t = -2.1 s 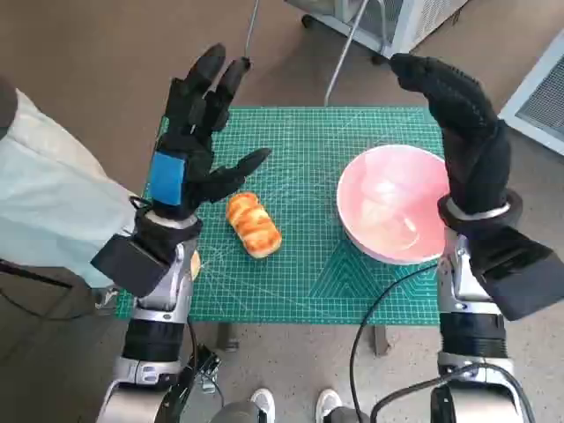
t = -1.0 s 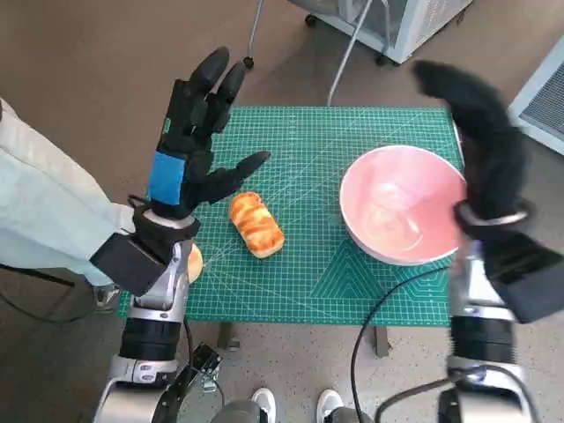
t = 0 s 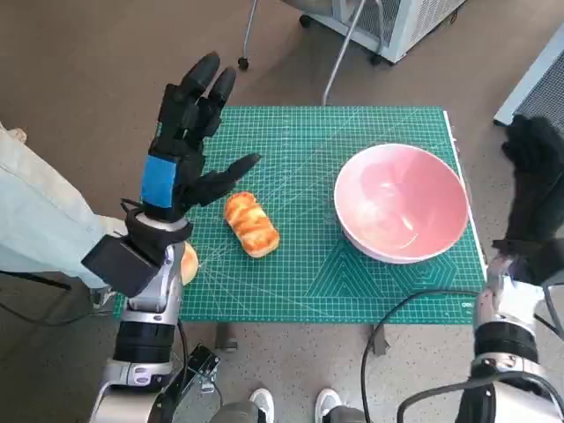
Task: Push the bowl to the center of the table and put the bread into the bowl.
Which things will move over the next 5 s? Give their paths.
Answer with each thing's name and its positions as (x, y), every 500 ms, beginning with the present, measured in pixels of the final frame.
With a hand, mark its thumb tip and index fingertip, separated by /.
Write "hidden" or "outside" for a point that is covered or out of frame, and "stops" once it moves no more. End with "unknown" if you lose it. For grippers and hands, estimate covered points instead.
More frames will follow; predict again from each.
pink bowl: (404, 204) (391, 206) (372, 208) (346, 207) (320, 204) (320, 204) (320, 204) (320, 204) (320, 204) (323, 204) (327, 204)
left robot hand: (258, 156)/(216, 54) (249, 159)/(206, 57) (238, 164)/(191, 64) (224, 170)/(172, 73) (209, 176)/(154, 82) (193, 186)/(161, 96) (183, 205)/(189, 128) (184, 226)/(220, 170) (187, 229)/(232, 191) (200, 226)/(244, 195) (220, 224)/(262, 197)
right robot hand: (562, 144)/(536, 119) (532, 165)/(490, 146) (493, 161)/(453, 150) (466, 148)/(425, 138) (446, 130)/(401, 122) (465, 94)/(418, 82) (480, 81)/(409, 54) (486, 93)/(392, 54) (491, 101)/(394, 58) (492, 106)/(394, 62) (491, 113)/(394, 68)

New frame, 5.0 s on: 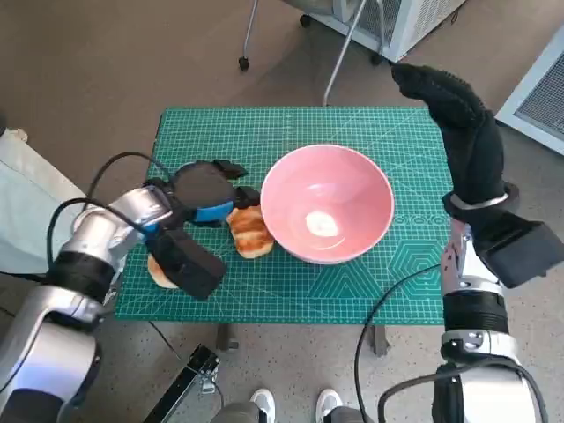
pink bowl: (327, 204) (337, 204) stops
long striped bread roll: (253, 225) (253, 225) (251, 225) (244, 225) (225, 208) (232, 154) (286, 135) (318, 162) (326, 192) (327, 203) (329, 214)
left robot hand: (220, 224)/(262, 197) (232, 223)/(271, 201) (234, 225)/(272, 206) (223, 221)/(261, 207) (200, 204)/(240, 186) (205, 156)/(244, 125) (257, 137)/(299, 102) (290, 159)/(334, 133) (287, 185)/(331, 164) (234, 192)/(282, 155) (180, 200)/(232, 147)
right robot hand: (491, 113)/(394, 68) (492, 116)/(397, 71) (496, 121)/(402, 75) (497, 120)/(404, 73) (496, 119)/(403, 74) (492, 119)/(399, 75) (491, 121)/(396, 77) (498, 125)/(401, 77) (508, 130)/(409, 76) (519, 130)/(414, 74) (530, 131)/(419, 72)

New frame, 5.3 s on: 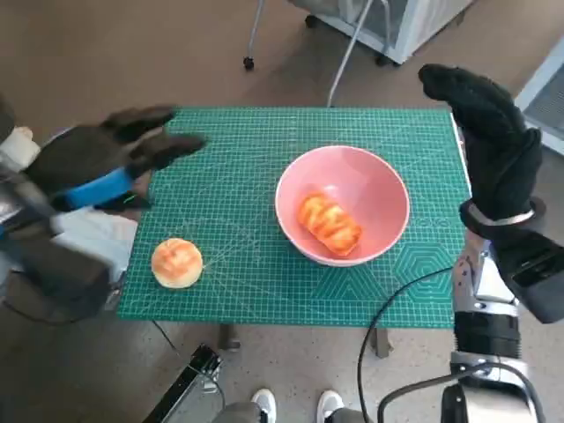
round bread bun: (175, 262) (175, 262) (175, 262) (176, 262) (180, 260) (186, 252) (192, 200) (254, 158) (312, 167) (333, 190) (347, 192)
left robot hand: (148, 204)/(203, 142) (143, 231)/(196, 172) (138, 258)/(189, 203) (138, 278)/(189, 229) (156, 272)/(207, 234) (163, 260)/(209, 234) (167, 211)/(208, 176) (224, 170)/(275, 130) (284, 171)/(336, 143) (307, 183)/(357, 164) (306, 184)/(359, 158)
right robot hand: (537, 131)/(422, 71) (531, 130)/(415, 72) (525, 129)/(409, 73) (522, 128)/(405, 74) (530, 131)/(411, 74) (538, 136)/(417, 78) (534, 133)/(417, 77) (528, 130)/(413, 76) (533, 132)/(417, 76) (544, 136)/(425, 77) (547, 135)/(427, 77)

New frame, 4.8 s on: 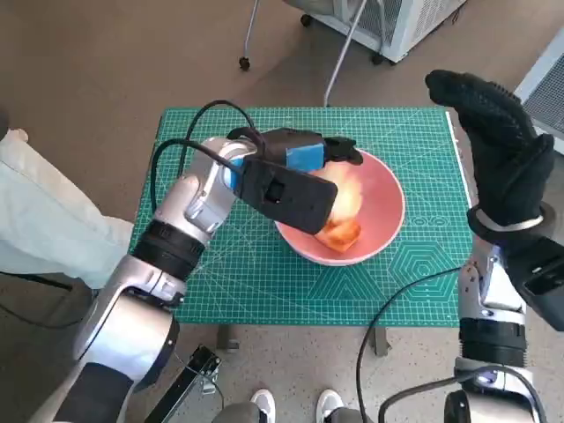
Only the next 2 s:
round bread bun: (337, 194) (361, 190) stops
left robot hand: (308, 183)/(361, 161) (303, 186)/(355, 153) (294, 165)/(323, 102) (276, 167)/(278, 95) (258, 169)/(234, 88)
right robot hand: (549, 137)/(429, 77) (543, 133)/(425, 77) (535, 130)/(419, 70) (513, 132)/(400, 73) (491, 135)/(382, 76)

